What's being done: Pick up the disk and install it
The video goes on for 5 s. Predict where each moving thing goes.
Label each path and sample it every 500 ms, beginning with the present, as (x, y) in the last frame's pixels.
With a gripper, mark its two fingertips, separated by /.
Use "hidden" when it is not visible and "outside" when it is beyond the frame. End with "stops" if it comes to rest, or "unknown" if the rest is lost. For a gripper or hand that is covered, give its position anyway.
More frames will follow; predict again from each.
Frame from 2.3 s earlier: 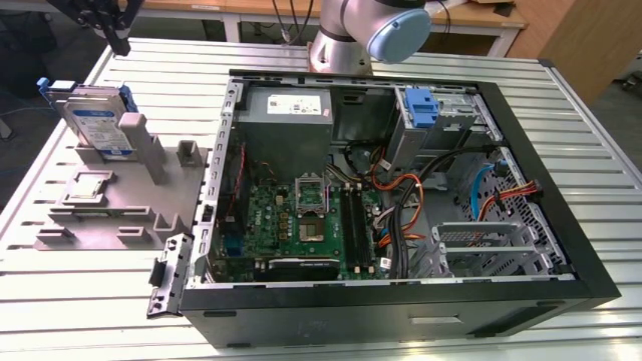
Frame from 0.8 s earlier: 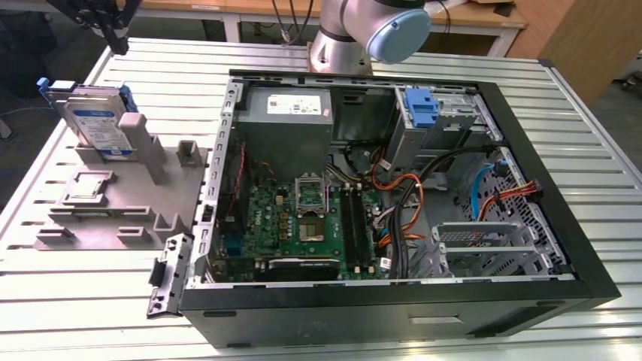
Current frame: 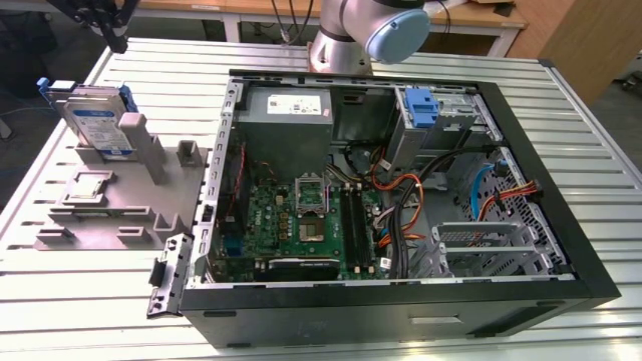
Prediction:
gripper: (123, 54)/(123, 54) (121, 51)/(121, 51) (110, 50)/(110, 50) (104, 55)/(104, 55) (93, 61)/(93, 61) (78, 65)/(78, 65) (64, 69)/(64, 69) (60, 71)/(60, 71) stops

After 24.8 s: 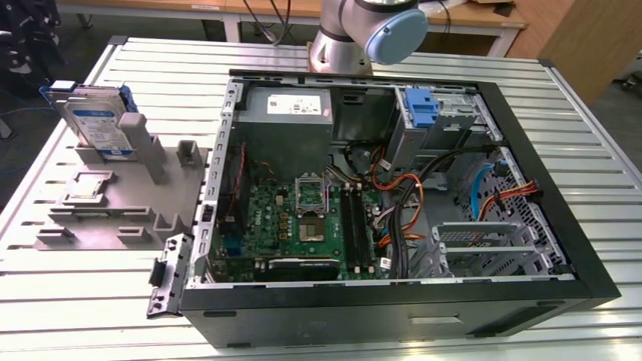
gripper: (59, 69)/(42, 89) (62, 73)/(47, 93) (66, 78)/(52, 98) (70, 83)/(56, 103) (73, 88)/(60, 108) (76, 93)/(62, 113) (78, 97)/(65, 117) stops

